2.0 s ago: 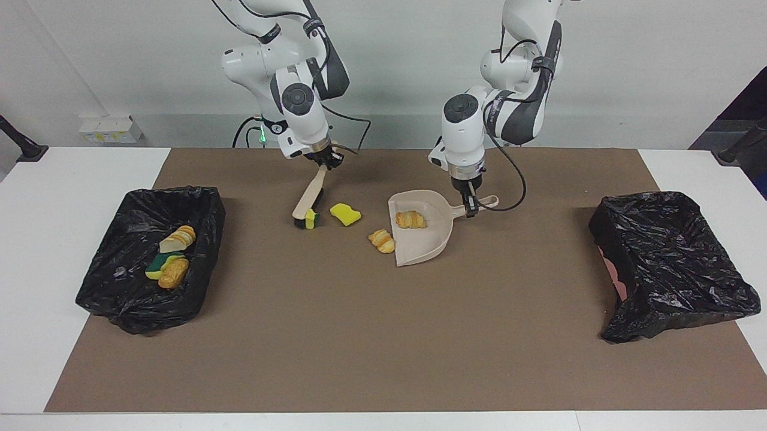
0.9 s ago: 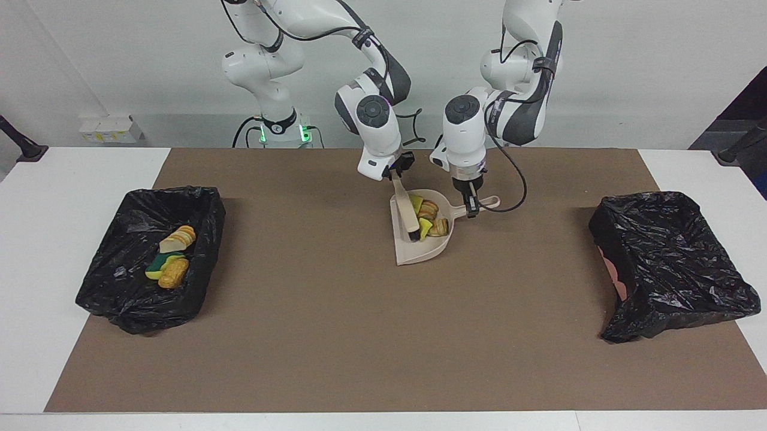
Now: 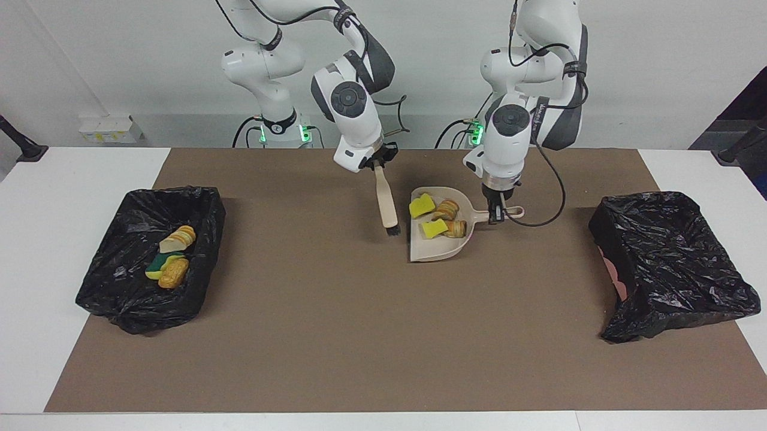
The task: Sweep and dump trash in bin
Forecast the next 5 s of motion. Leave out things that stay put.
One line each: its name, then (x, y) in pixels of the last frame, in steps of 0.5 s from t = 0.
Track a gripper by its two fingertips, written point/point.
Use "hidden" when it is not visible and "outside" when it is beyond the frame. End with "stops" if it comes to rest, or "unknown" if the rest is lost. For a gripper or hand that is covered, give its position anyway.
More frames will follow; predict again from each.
beige hand brush: (386, 201) (405, 184) (412, 185) (410, 180) stops
beige dustpan: (443, 221) (498, 220) (582, 216) (660, 210) (715, 221) (723, 221) (729, 222) (726, 217) (693, 220) (614, 247) (523, 272)
yellow sponge piece: (422, 206) (471, 202) (554, 199) (628, 197) (678, 212) (666, 218) (663, 223) (661, 224) (646, 229) hidden (646, 229)
yellow sponge piece: (434, 227) (488, 225) (580, 220) (659, 214) (714, 227) (699, 236) (664, 249) (656, 253) (656, 253) hidden (656, 253)
toy croissant: (446, 211) (494, 208) (574, 203) (650, 199) (703, 208) (695, 212) (682, 226) (681, 230) hidden hidden (681, 227)
toy croissant: (453, 229) (507, 228) (596, 222) (677, 215) (737, 223) (724, 229) (696, 255) (694, 263) stops
robot's left gripper: (492, 215)/(494, 224) (548, 212)/(551, 221) (640, 201)/(647, 210) (718, 187)/(729, 195) outside outside outside outside (748, 166)/(762, 174) (641, 195)/(656, 201) (537, 214)/(550, 217)
robot's right gripper: (374, 168)/(382, 166) (396, 154)/(404, 154) (403, 158)/(411, 157) (389, 156)/(418, 155) (356, 157)/(389, 155) (312, 171)/(349, 168) (234, 175)/(274, 176) (179, 166)/(221, 170) (170, 151)/(212, 156) stops

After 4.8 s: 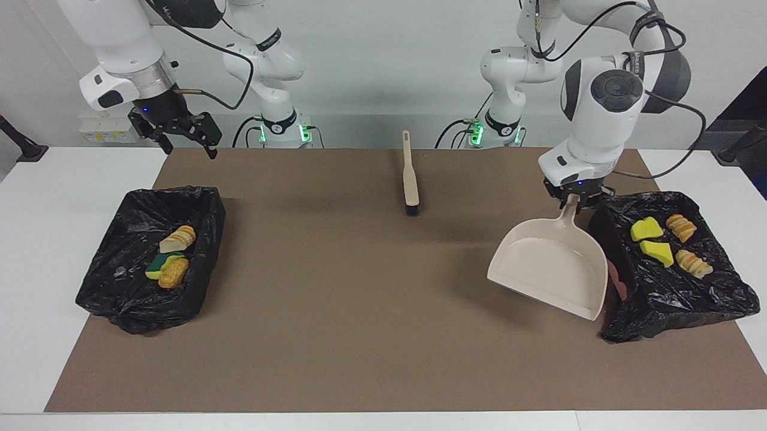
beige dustpan: (551, 263) (474, 284) (434, 286) (421, 287) (411, 288) stops
robot's left gripper: (567, 206)/(581, 210) (468, 235)/(480, 236) (428, 235)/(439, 236) (407, 240)/(418, 241) (398, 240)/(419, 241) (434, 231)/(470, 231) (507, 184)/(549, 187) (567, 146)/(613, 150) (580, 131)/(625, 136) stops

